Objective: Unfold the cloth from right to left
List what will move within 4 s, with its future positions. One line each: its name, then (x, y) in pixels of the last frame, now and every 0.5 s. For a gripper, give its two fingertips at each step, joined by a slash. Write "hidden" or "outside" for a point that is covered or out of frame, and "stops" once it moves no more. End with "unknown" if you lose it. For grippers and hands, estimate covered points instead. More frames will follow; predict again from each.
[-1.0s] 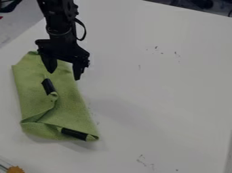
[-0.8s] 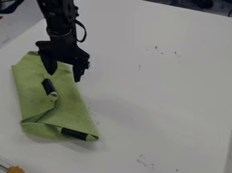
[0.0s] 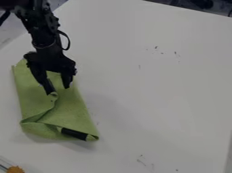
green cloth: (51, 95) (51, 95) (51, 95) (51, 96) (46, 97) (39, 99) stops
black gripper: (42, 83)/(67, 88) (39, 89)/(59, 92) (43, 92)/(50, 94) (26, 83)/(32, 85) (9, 77)/(16, 79) outside outside outside outside

